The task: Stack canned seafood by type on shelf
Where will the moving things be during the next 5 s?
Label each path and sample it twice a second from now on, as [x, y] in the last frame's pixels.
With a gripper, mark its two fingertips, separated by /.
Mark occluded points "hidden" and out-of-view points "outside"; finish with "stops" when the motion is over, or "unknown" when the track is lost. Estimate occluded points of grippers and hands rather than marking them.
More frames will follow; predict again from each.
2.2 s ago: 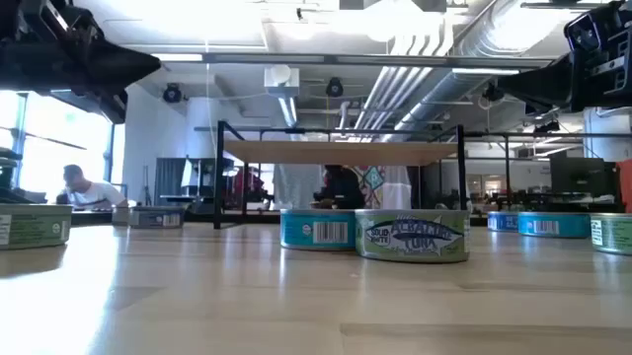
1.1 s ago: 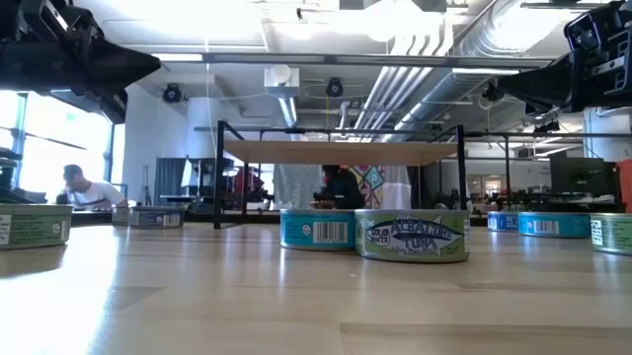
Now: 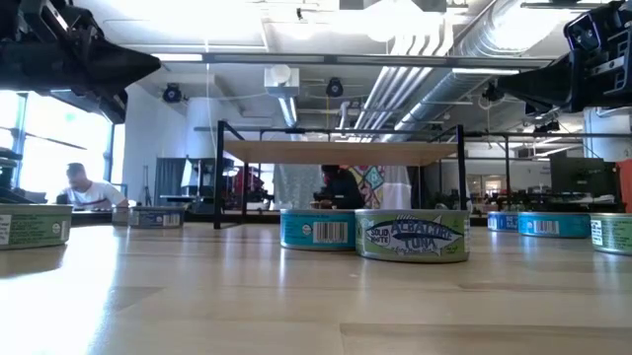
green albacore tuna can: [413, 236] [413, 236] [413, 236] [413, 236] [413, 235] [414, 234] [414, 234] [414, 234] [408, 234] [399, 234] [387, 234]
teal seafood can: [324, 230] [324, 230] [324, 230] [324, 230] [321, 229] [318, 229] [316, 229] [316, 229] [315, 229] [312, 229] [308, 229]
robot's left gripper: [162, 65]/[162, 65] [162, 65]/[162, 65] [162, 65]/[162, 65] [162, 65]/[162, 65] [162, 65]/[162, 65] [158, 48]/[158, 48] [166, 42]/[166, 42] [226, 74]/[226, 74] [286, 99]/[286, 99] [294, 144]/[294, 144] [299, 172]/[299, 172]
robot's right gripper: [497, 85]/[497, 85] [500, 45]/[500, 45] [483, 91]/[471, 110] [469, 106]/[442, 131] [462, 166]/[431, 185] [432, 215]/[415, 205] [477, 184]/[457, 192] [494, 266]/[478, 261] [474, 282]/[461, 273] [457, 280]/[446, 273] [448, 279]/[433, 266]

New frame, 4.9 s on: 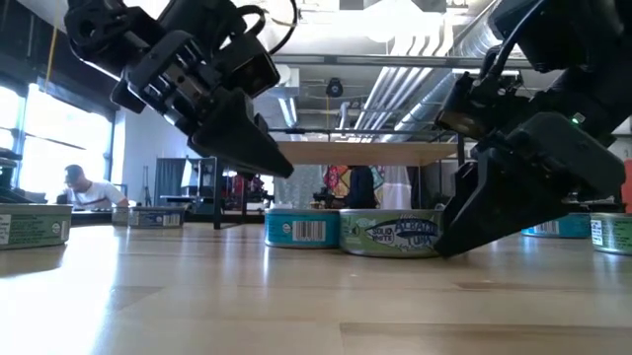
green albacore tuna can: [392, 234] [373, 236] [353, 238] [348, 237] [325, 230] [325, 232] [327, 234] [329, 237] [312, 230] [293, 223] [275, 232]
robot's left gripper: [290, 174]/[290, 174] [305, 179]/[305, 179] [280, 186]/[280, 186] [303, 232]/[303, 232] [346, 226]/[346, 226] [246, 187]/[246, 187] [271, 231]/[271, 231] [288, 236]/[288, 236] [292, 234]/[292, 234] [312, 165]/[312, 165] [249, 170]/[249, 170]
robot's right gripper: [449, 280]/[436, 268] [446, 264]/[416, 253] [445, 244]/[404, 243] [386, 235]/[370, 224] [358, 274]/[353, 250] [370, 277]/[363, 260] [356, 270]/[352, 260] [346, 259]/[341, 247] [332, 252]/[333, 242] [349, 256]/[354, 247] [370, 222]/[363, 212]

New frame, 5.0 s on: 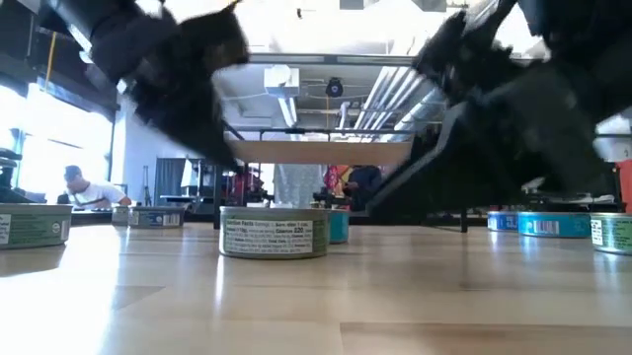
green albacore tuna can: [274, 233] [347, 240] [365, 240] [369, 239] [379, 231] [414, 201] [425, 187] [420, 183] [411, 175] [412, 175] [393, 167]
robot's left gripper: [243, 178]/[243, 178] [266, 233]/[266, 233] [278, 226]/[278, 226] [282, 224]/[282, 224] [302, 187]/[302, 187] [314, 164]/[314, 164] [328, 139]/[328, 139] [351, 117]/[343, 141] [370, 155]/[356, 196] [402, 163]/[406, 204] [352, 159]/[352, 177]
robot's right gripper: [369, 213]/[360, 203] [307, 200]/[295, 182] [353, 157]/[339, 144] [367, 245]/[353, 222] [387, 261]/[386, 260] [423, 169]/[423, 169] [416, 144]/[416, 144] [408, 137]/[408, 137] [399, 126]/[399, 126] [398, 122]/[398, 122] [384, 47]/[377, 54]

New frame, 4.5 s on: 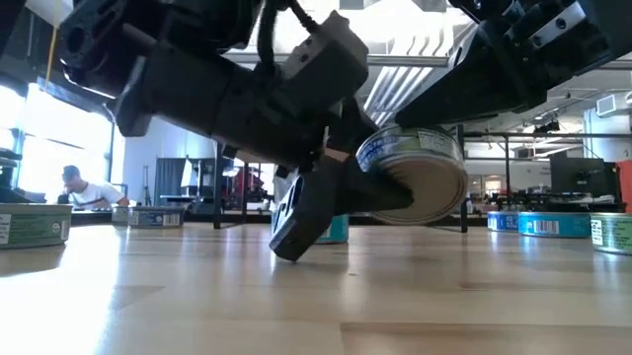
green albacore tuna can: [412, 175] [393, 167] [374, 159] [377, 143] [410, 106] [433, 25] [417, 106] [411, 141] stops
robot's left gripper: [402, 163]/[406, 204] [352, 159]/[352, 177] [349, 155]/[350, 170] [347, 153]/[348, 170] [302, 151]/[300, 177] [263, 146]/[264, 164] [277, 124]/[282, 136] [277, 124]/[282, 135] [277, 124]/[282, 136] [275, 122]/[280, 134] [270, 124]/[274, 133]
robot's right gripper: [398, 122]/[398, 122] [384, 47]/[377, 54] [371, 127]/[357, 115] [366, 141]/[362, 135] [433, 93]/[428, 90] [431, 10]/[433, 4] [384, 111]/[385, 105] [401, 140]/[400, 131] [397, 120]/[399, 111] [393, 122]/[403, 120] [360, 83]/[364, 91]

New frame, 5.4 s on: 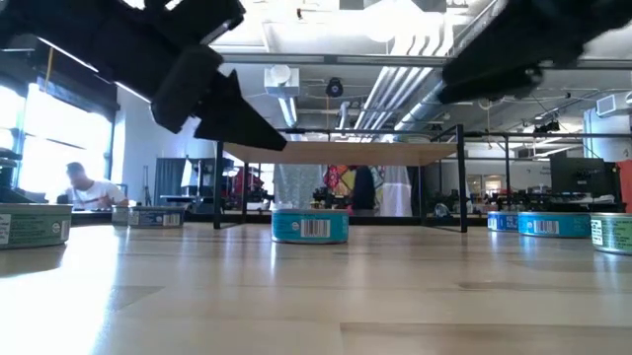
teal seafood can: [310, 226] [310, 226] [310, 226] [309, 225] [307, 224] [303, 222] [299, 220] [307, 190] [315, 161] [334, 115] [350, 46]
robot's left gripper: [278, 140]/[284, 145] [292, 146]/[295, 148] [301, 163]/[299, 167] [304, 226]/[298, 241] [321, 195]/[320, 211] [304, 228]/[303, 231] [298, 213]/[298, 213] [303, 162]/[303, 162] [306, 152]/[306, 152] [337, 88]/[337, 88] [360, 19]/[360, 19]
robot's right gripper: [444, 80]/[441, 99] outside outside outside/[615, 126] [619, 114]/[601, 122] [599, 111]/[586, 117] [596, 110]/[583, 116] [577, 104]/[568, 110] [579, 104]/[566, 109] [570, 108]/[559, 111] [562, 104]/[552, 107]

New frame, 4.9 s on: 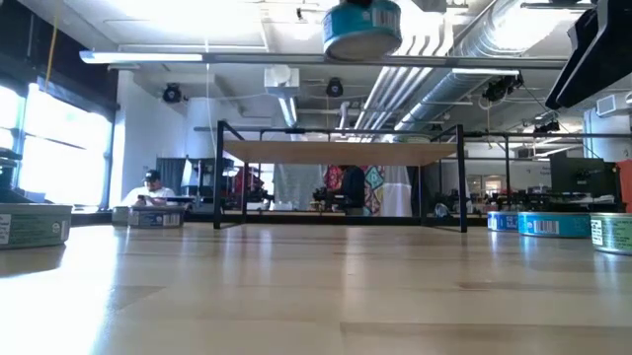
teal seafood can: [362, 30] [301, 113] [274, 135] [277, 141] stops
robot's left gripper: [369, 7]/[369, 7] [314, 104]/[314, 104] [286, 127]/[286, 127] [278, 135]/[278, 135] [272, 136]/[277, 137] [296, 76]/[300, 72] outside outside [341, 8]/outside [340, 13]/outside [340, 13]/outside
robot's right gripper: [561, 105]/[551, 107] [562, 104]/[552, 106] [563, 104]/[552, 107] [567, 106]/[556, 108] [568, 106]/[556, 109] [570, 106]/[558, 109] [591, 95]/[572, 102] [588, 86]/[569, 95] outside outside outside

